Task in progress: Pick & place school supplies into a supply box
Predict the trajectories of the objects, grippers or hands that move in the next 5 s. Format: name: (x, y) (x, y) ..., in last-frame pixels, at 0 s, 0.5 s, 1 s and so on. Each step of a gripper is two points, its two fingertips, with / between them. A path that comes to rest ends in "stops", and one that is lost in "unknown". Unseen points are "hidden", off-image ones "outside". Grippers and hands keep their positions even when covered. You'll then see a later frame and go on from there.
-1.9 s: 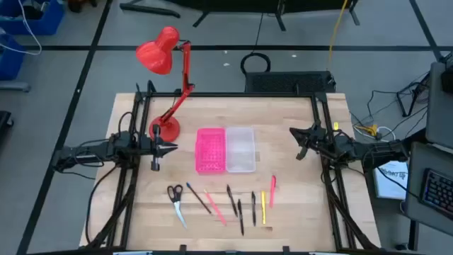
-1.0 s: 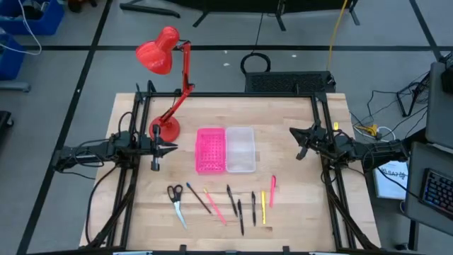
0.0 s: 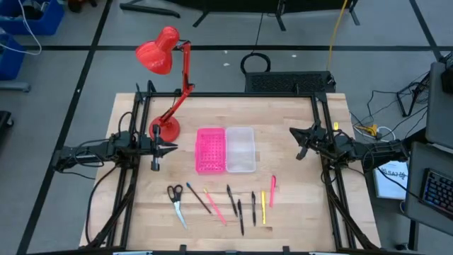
robot's left gripper: (178, 146)/(178, 148) (178, 146)/(178, 148) (178, 146)/(178, 148) (178, 146)/(178, 148) (178, 146)/(178, 148) (177, 146)/(177, 148) (178, 142)/(178, 144) (183, 142)/(183, 142) (167, 159)/(168, 160) (172, 184)/(173, 185) (171, 192)/(171, 193)

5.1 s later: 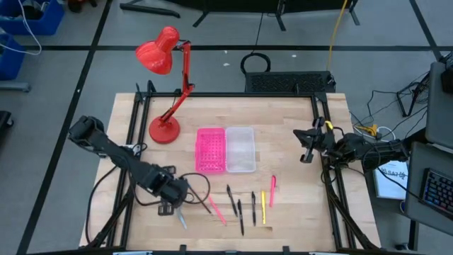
black-handled scissors: (177, 203) (177, 203) (177, 203) (177, 203) (177, 203) (177, 203) (177, 203) (175, 204) (175, 206) (182, 207) (191, 201)
robot's left gripper: (174, 194)/(174, 194) (184, 182)/(181, 186) (179, 183)/(168, 189) (182, 189)/(173, 192) (181, 190)/(172, 194) (178, 188)/(169, 192) (181, 191)/(172, 194) (179, 192)/(170, 196) (176, 195)/(173, 196) (182, 194)/(180, 195) (190, 185)/(189, 186)
robot's right gripper: (293, 131)/(293, 131) (292, 132)/(292, 132) (290, 133)/(290, 133) (286, 136)/(286, 136) stops

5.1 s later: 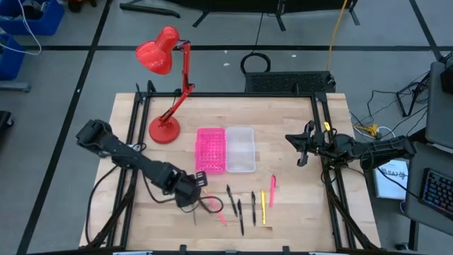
black-handled scissors: (193, 199) (217, 162) (228, 156) (239, 149) (237, 146) stops
robot's left gripper: (195, 183)/(193, 184) (223, 155)/(221, 155) (239, 141)/(238, 141) (242, 139)/(241, 139) (237, 135)/(236, 135) (235, 133)/(234, 133) (238, 135)/(233, 135) (232, 126)/(226, 129) (190, 135)/(190, 135) (180, 145)/(180, 145) (181, 145)/(181, 146)

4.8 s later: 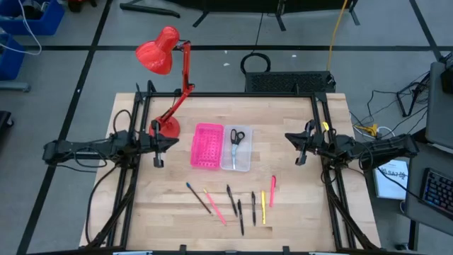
robot's left gripper: (179, 141)/(179, 141) (181, 143)/(181, 143) (181, 143)/(182, 145) (181, 151)/(181, 151) (181, 149)/(181, 151) (181, 149)/(181, 150) (181, 144)/(181, 146) (181, 145)/(182, 147) (182, 146)/(182, 148) (182, 146)/(182, 148) (182, 151)/(181, 153)
robot's right gripper: (285, 135)/(285, 135) (283, 137)/(283, 137) (284, 134)/(284, 134) (284, 134)/(284, 134) (284, 133)/(284, 133) (283, 138)/(283, 138) (269, 144)/(269, 144) (250, 168)/(250, 168) (275, 181)/(275, 181) (271, 178)/(276, 176) (270, 188)/(276, 188)

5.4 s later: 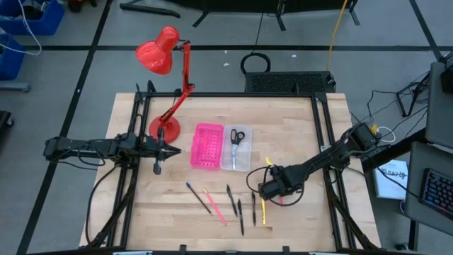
pink highlighter: (279, 191) (278, 191) (272, 184) (241, 154) (238, 146) (238, 147) (239, 150) stops
robot's right gripper: (273, 193)/(279, 192) (281, 191)/(282, 190) (273, 185)/(274, 185) (238, 153)/(239, 153) (235, 143)/(236, 143) (236, 143)/(238, 143) (234, 140)/(235, 140) (249, 175)/(249, 175) (256, 211)/(256, 211) (259, 210)/(260, 210) (262, 207)/(267, 205)

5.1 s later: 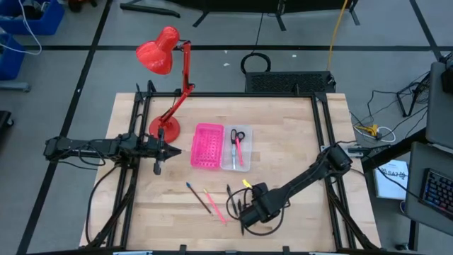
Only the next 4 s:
yellow highlighter: hidden (268, 207) (265, 199) (255, 182) (241, 158) (230, 144) stops
robot's right gripper: (262, 207)/(268, 205) (273, 208)/(277, 206) (274, 209)/(274, 208) (251, 167)/(252, 167) (228, 145)/(229, 145) (229, 144)/(230, 144) (226, 141)/(230, 140) (247, 127)/(247, 127) (275, 135)/(275, 135)

